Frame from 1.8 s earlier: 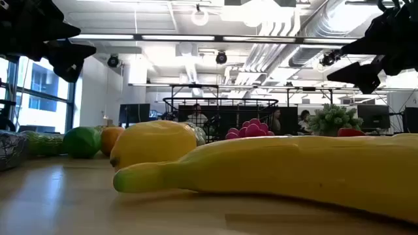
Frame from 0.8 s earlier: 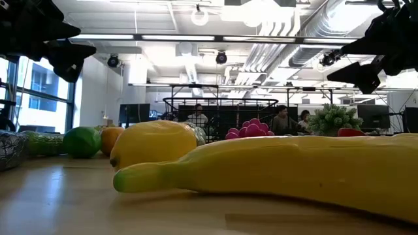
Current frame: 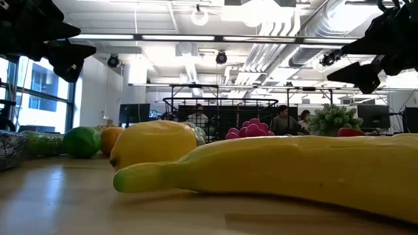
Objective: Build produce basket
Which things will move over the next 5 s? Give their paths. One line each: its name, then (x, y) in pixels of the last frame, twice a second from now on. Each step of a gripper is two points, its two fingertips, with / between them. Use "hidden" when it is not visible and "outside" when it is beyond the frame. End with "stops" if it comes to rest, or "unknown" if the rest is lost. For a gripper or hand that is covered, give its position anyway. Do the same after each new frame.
robot's right gripper: (340, 53)/(327, 78) (340, 53)/(327, 78) (340, 54)/(327, 78) (340, 54)/(327, 78) (337, 47)/(327, 77) (334, 17)/(329, 52) (323, 24)/(335, 58) (330, 32)/(353, 58) (350, 51)/(380, 70) (376, 84)/(400, 91) (389, 110)/(396, 108)

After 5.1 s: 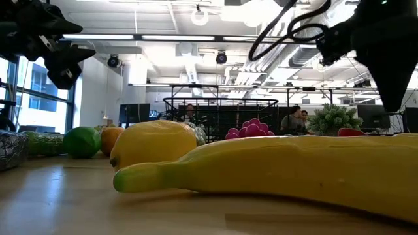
yellow corn piece: (408, 152) (408, 152) hidden hidden hidden hidden (384, 93) (297, 58) (247, 50) (246, 68) (246, 85)
robot's left gripper: (93, 51)/(82, 32) (93, 51)/(82, 32) (93, 51)/(82, 32) (94, 52)/(82, 32) (94, 52)/(82, 32) (94, 52)/(82, 32) (96, 53)/(86, 34) (101, 55)/(94, 38) (102, 49)/(95, 30) (107, 51)/(104, 34) (107, 54)/(107, 38)
robot's right gripper: (389, 115)/(394, 112) (398, 139)/(394, 128) (407, 159)/(400, 141) (413, 168)/(404, 149) (409, 164)/(405, 152) (412, 149)/(412, 142) (356, 97)/(367, 100) (275, 56)/(286, 66) (235, 44)/(242, 53) (236, 53)/(243, 58) (239, 81)/(245, 85)

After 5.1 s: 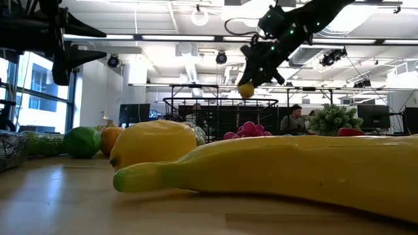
yellow corn piece: (246, 89) (246, 102) (245, 110) (246, 122) (248, 123) hidden hidden hidden hidden hidden hidden
robot's left gripper: (107, 53)/(107, 37) (106, 55)/(107, 40) (106, 55)/(107, 40) (106, 55)/(107, 40) (106, 54)/(107, 39) (106, 56)/(107, 37) (104, 60)/(107, 38) (104, 44)/(106, 22) (106, 38)/(111, 17) (108, 46)/(115, 25) (99, 71)/(111, 52)
robot's right gripper: (239, 86)/(245, 90) (239, 104)/(245, 105) (238, 106)/(241, 107) (238, 119)/(242, 119) (241, 121)/(245, 120) (241, 119)/(247, 117) (242, 101)/(250, 102) (245, 83)/(254, 85) (246, 80)/(256, 85) (246, 77)/(256, 84) (246, 75)/(256, 82)

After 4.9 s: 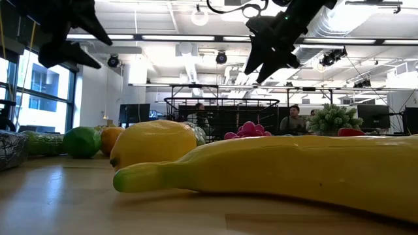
green cucumber: (44, 144) (44, 144) (44, 144) (45, 144) (45, 144) (46, 144) (71, 119) (102, 89) (141, 59) (170, 57) (181, 76)
robot's left gripper: (101, 67)/(111, 47) (84, 91)/(102, 76) (60, 114)/(83, 107) (48, 129)/(74, 128) (45, 140)/(72, 141) (48, 147)/(68, 149) (59, 144)/(71, 144) (109, 94)/(119, 90) (146, 62)/(153, 59) (173, 58)/(179, 55) (187, 76)/(192, 73)
robot's right gripper: (246, 75)/(256, 82) (247, 78)/(257, 83) (250, 80)/(259, 85) (252, 82)/(260, 86) (253, 83)/(261, 86) (255, 84)/(262, 86) (255, 84)/(262, 86) (254, 84)/(262, 85) (243, 77)/(252, 81) stops

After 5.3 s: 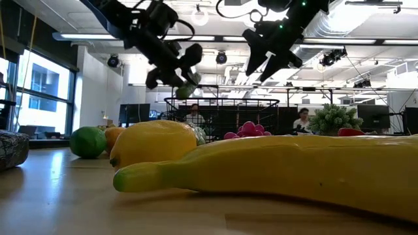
green cucumber: (187, 87) (187, 97) (191, 107) (206, 141) stops
robot's left gripper: (189, 87)/(195, 84) (188, 96)/(195, 93) (187, 99)/(197, 94) (185, 96)/(196, 91) (185, 69)/(195, 61) (177, 49)/(186, 38) (177, 44)/(185, 31) stops
robot's right gripper: (247, 76)/(259, 81) (247, 76)/(260, 81) (250, 80)/(263, 84) (255, 75)/(267, 80) (252, 65)/(262, 76) (278, 70)/(288, 84) (321, 80)/(329, 91) (344, 89)/(346, 93) (355, 90)/(354, 93) (352, 95)/(350, 98) (362, 120)/(360, 121)

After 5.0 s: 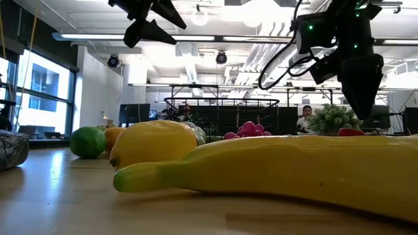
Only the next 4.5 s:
red bell pepper: (355, 142) (355, 142) (355, 142) (350, 137) (334, 115) (312, 85) (287, 70) (255, 70) (238, 89) (229, 120)
robot's left gripper: (177, 42)/(185, 29) (176, 42)/(185, 29) (176, 42)/(185, 29) (176, 44)/(184, 32) (173, 51)/(182, 41) (168, 58)/(177, 50) (168, 58)/(177, 50) (167, 59)/(176, 51) (166, 60)/(176, 52) (164, 62)/(174, 54)
robot's right gripper: (362, 120)/(360, 121) (367, 142)/(365, 141) (357, 150)/(356, 146) (356, 151)/(358, 149) (331, 120)/(337, 122) (317, 89)/(325, 90) (280, 67)/(287, 69) (247, 64)/(252, 67) (243, 99)/(247, 100) (245, 112)/(250, 113)

